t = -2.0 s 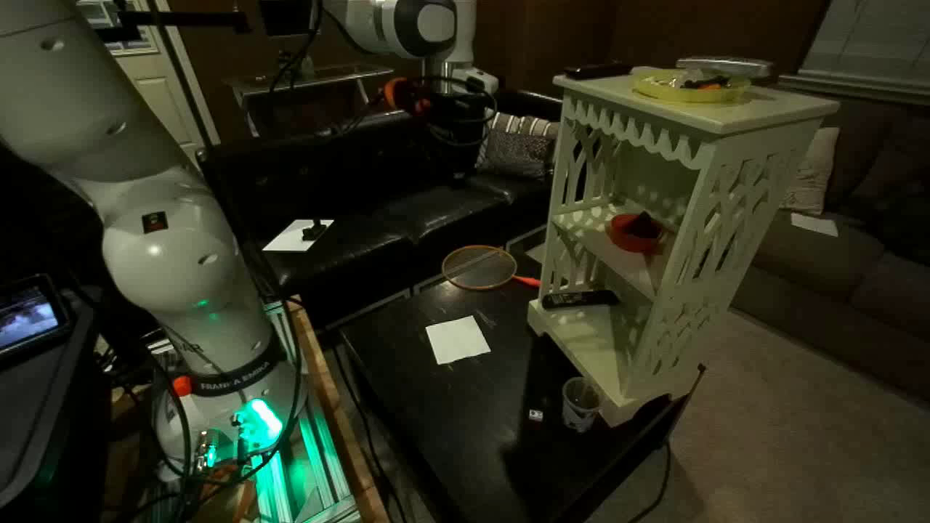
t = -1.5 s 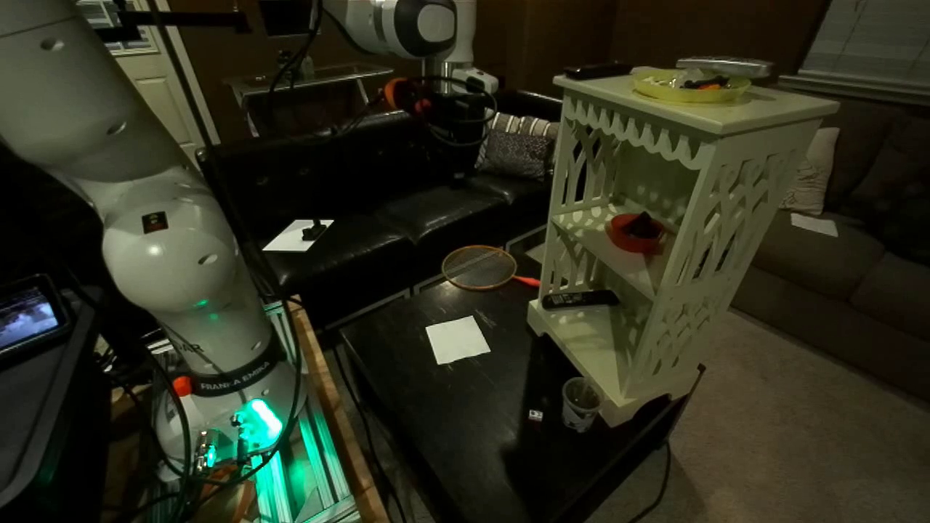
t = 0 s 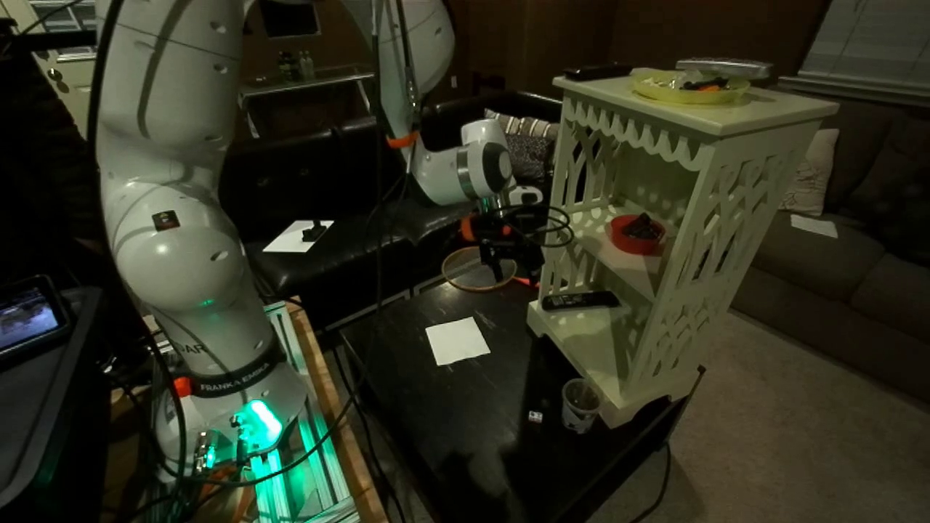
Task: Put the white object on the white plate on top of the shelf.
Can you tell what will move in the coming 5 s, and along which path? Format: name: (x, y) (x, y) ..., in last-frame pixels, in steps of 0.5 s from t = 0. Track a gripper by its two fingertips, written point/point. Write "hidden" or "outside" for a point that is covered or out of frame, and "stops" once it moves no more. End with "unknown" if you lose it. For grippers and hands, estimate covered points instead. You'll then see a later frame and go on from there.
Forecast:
gripper: (535, 282)/(504, 279) (531, 285)/(498, 284) (493, 323)/(461, 325) (502, 345)/(470, 350) (518, 346)/(487, 352) (539, 370)/(508, 378) (540, 379)/(509, 385) (549, 390)/(517, 395) (550, 396)/(517, 399) stops

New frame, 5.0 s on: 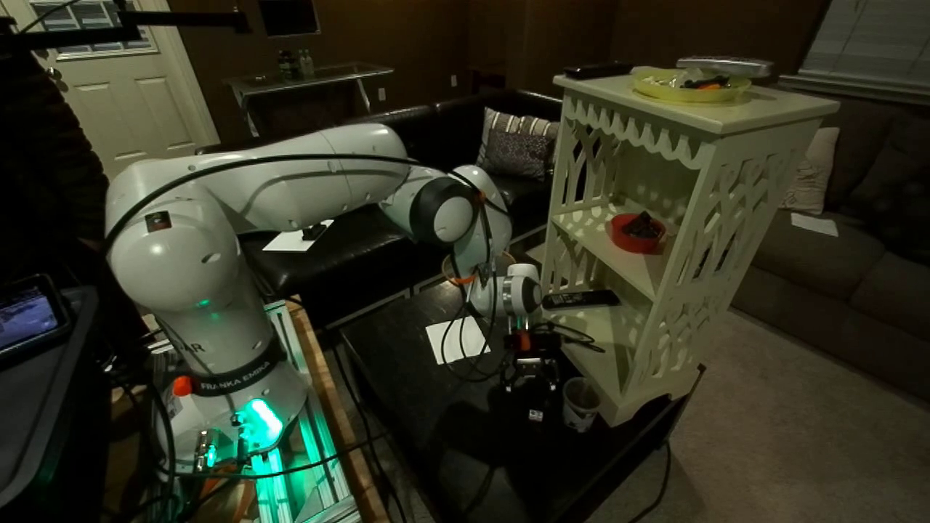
gripper: (552, 399)/(518, 401) (551, 402)/(517, 403) (544, 406)/(510, 405) (544, 407)/(509, 405) (548, 416)/(513, 412) (539, 417)/(505, 412) (539, 417)/(505, 412) (551, 410)/(517, 408) stops

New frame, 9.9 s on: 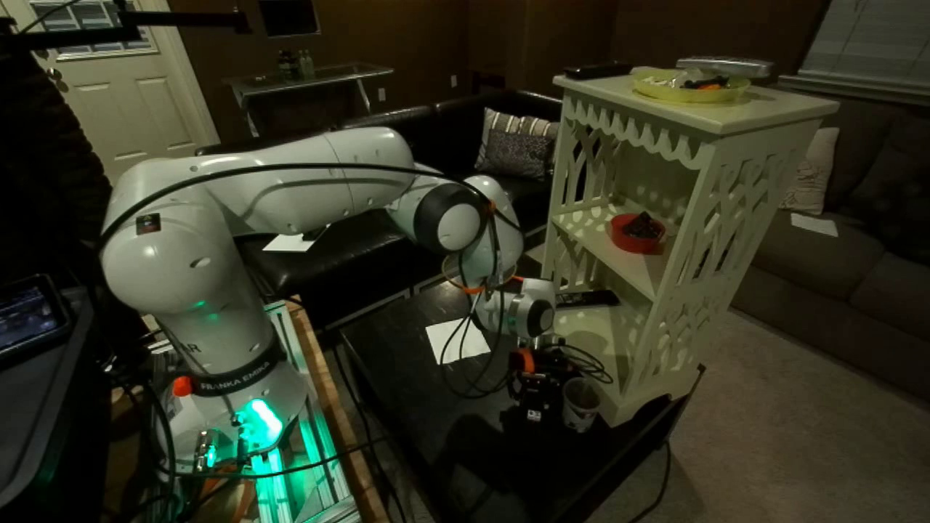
small white cube: (533, 415) (534, 414) (538, 413) (529, 402) (509, 392) (501, 383) (498, 378) (520, 382) (550, 367) (571, 338) (626, 317)
gripper: (545, 416)/(524, 414) (542, 415)/(529, 414) (548, 414)/(535, 413) (537, 405)/(526, 406) (516, 395)/(507, 398) (510, 384)/(501, 388) (508, 381)/(499, 384) (526, 389)/(517, 392) (565, 379)/(554, 379) (574, 356)/(562, 354) (637, 321)/(623, 317)

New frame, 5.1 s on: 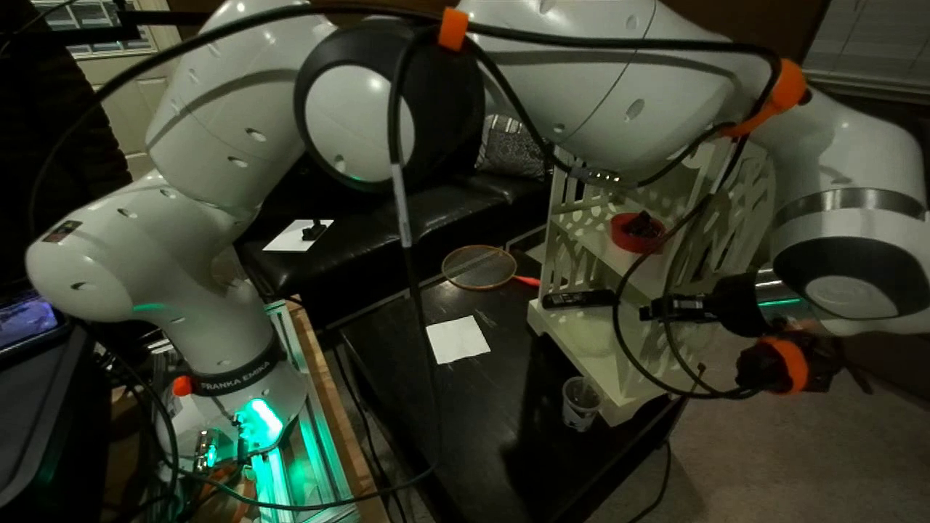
small white cube: (645, 312) (708, 281) (702, 208) (705, 178) (719, 161) (822, 19) hidden hidden hidden hidden hidden
gripper: (659, 322)/(644, 320) (732, 293)/(709, 294) (720, 217)/(698, 212) (724, 183)/(706, 174) (737, 174)/(718, 165) (857, 20)/(828, 10) outside outside outside outside outside

